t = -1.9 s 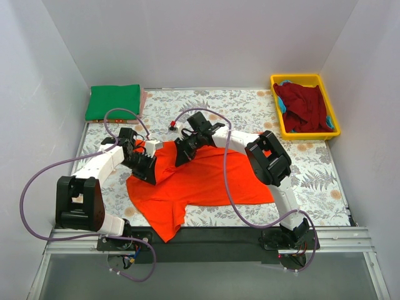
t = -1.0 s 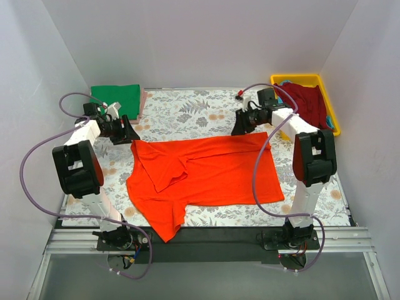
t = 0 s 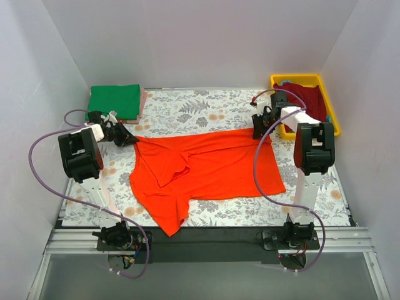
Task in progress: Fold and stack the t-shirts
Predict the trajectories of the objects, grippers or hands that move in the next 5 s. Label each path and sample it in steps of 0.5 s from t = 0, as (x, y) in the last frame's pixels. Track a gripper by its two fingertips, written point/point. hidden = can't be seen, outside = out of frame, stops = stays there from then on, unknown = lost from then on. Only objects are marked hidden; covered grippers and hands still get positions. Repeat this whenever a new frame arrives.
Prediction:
orange t-shirt: (201, 171) (194, 165) stops
robot's left gripper: (138, 141)/(139, 140) (126, 134)/(134, 129) (168, 139)/(177, 141) (175, 152)/(182, 155) (177, 152)/(183, 155) (179, 154)/(183, 156) (180, 155)/(181, 156) (180, 154)/(181, 155) (179, 154)/(184, 156) (181, 156)/(182, 157) (179, 154)/(183, 156)
robot's right gripper: (254, 138)/(256, 137) (253, 133)/(259, 130) (261, 136)/(265, 132) (262, 140)/(266, 136) (262, 140)/(265, 136) (257, 141)/(260, 136) (260, 142)/(261, 140) stops

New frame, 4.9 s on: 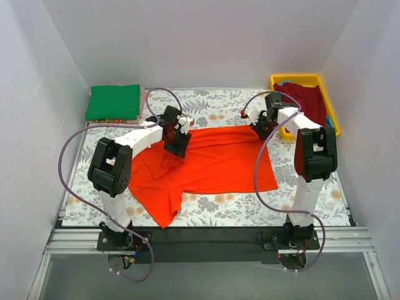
robot's left gripper: (178, 155)/(185, 157) (180, 159)/(185, 161) (179, 159)/(181, 160) (175, 162)/(177, 163) (171, 162)/(179, 166) (145, 140)/(153, 140) (140, 135)/(143, 135) (136, 130)/(146, 133) (138, 182)/(145, 189) stops
robot's right gripper: (261, 140)/(261, 140) (261, 140)/(261, 140) (261, 140)/(261, 140) (262, 140)/(262, 140) (261, 148)/(263, 143) (252, 131)/(254, 129) (252, 131)/(255, 129) (253, 127)/(261, 118) (257, 191)/(259, 183) (264, 192)/(266, 186) (261, 182)/(264, 175)

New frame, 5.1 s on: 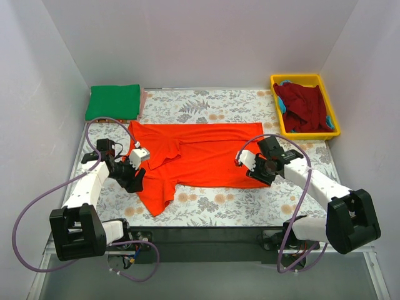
orange t-shirt: (191, 159) (191, 159) (191, 159) (191, 159) (190, 162) (193, 159) (196, 152) stops
robot's left gripper: (136, 182)/(143, 189) (136, 179)/(143, 187) (136, 184)/(140, 191) (138, 189)/(142, 198) (138, 197)/(139, 198) (135, 179)/(135, 180) (137, 155)/(138, 156) (139, 154)/(140, 155) (139, 151)/(141, 153) (133, 155)/(140, 157) (137, 173)/(145, 172)
robot's right gripper: (261, 182)/(263, 175) (265, 190)/(267, 184) (267, 185)/(267, 185) (267, 185)/(267, 185) (269, 184)/(269, 184) (274, 176)/(274, 176) (271, 154)/(271, 154) (268, 147)/(268, 147) (265, 145)/(266, 142) (257, 142)/(260, 139) (204, 164)/(209, 159)

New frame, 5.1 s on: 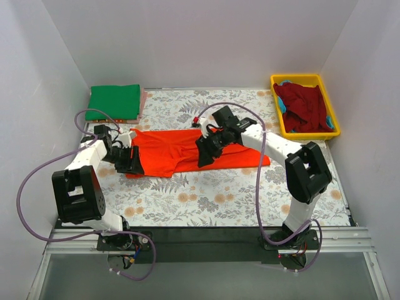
robot's left gripper: (137, 173)/(144, 173) (137, 177)/(144, 175) (138, 174)/(143, 173) (140, 163)/(141, 163) (141, 143)/(142, 143) (147, 138)/(148, 137) (143, 142)/(148, 139) (157, 158)/(163, 154) (164, 158)/(169, 155) (162, 159)/(166, 157) (163, 148)/(164, 147)
robot's right gripper: (198, 165)/(203, 160) (170, 180)/(177, 176) (166, 180)/(171, 178) (169, 175)/(169, 175) (168, 152)/(168, 152) (180, 156)/(181, 155) (193, 158)/(193, 157) (199, 147)/(200, 147) (205, 146)/(206, 144) (223, 151)/(225, 150) (233, 156)/(234, 155)

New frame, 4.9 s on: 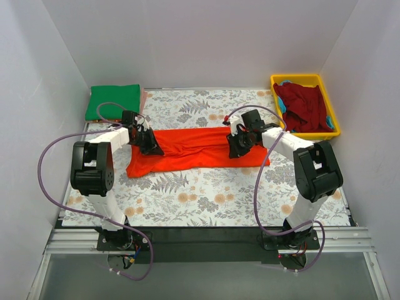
robot's left gripper: (163, 154)/(164, 153) (164, 132)/(169, 129) (154, 131)/(162, 129) (162, 130)/(169, 132) (169, 139)/(173, 140) (177, 139)/(178, 139) (163, 135)/(168, 136) (128, 161)/(137, 160) (128, 167)/(137, 165) (129, 171)/(138, 169) (134, 170)/(135, 170)
robot's right gripper: (230, 156)/(231, 155) (241, 160)/(243, 159) (250, 160)/(251, 159) (253, 160)/(254, 159) (255, 160)/(256, 160) (256, 160)/(257, 160) (258, 162)/(259, 162) (271, 164)/(276, 162) (265, 160)/(270, 160) (265, 158)/(265, 158) (266, 158)/(266, 158)

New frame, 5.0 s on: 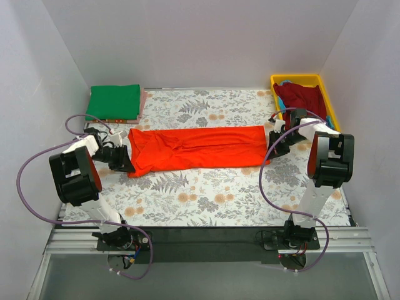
orange t-shirt: (196, 149) (201, 148) (202, 152) (201, 158) (198, 160) (198, 161) (204, 159) (210, 157) (203, 157) (194, 155) (194, 153)
robot's left gripper: (133, 171)/(135, 170) (129, 162)/(130, 162) (130, 175)/(131, 175) (128, 173)/(129, 173) (129, 148)/(136, 148) (153, 163)/(158, 163) (174, 111)/(180, 112) (175, 124)/(179, 124) (179, 128)/(182, 128) (171, 121)/(176, 121) (174, 154)/(178, 153)
robot's right gripper: (266, 159)/(266, 159) (272, 159)/(272, 159) (273, 166)/(273, 166) (272, 180)/(277, 178) (268, 153)/(273, 150) (255, 166)/(259, 163) (239, 198)/(240, 190) (233, 187)/(234, 184) (213, 200)/(214, 196) (203, 149)/(205, 144) (200, 148)/(203, 147)

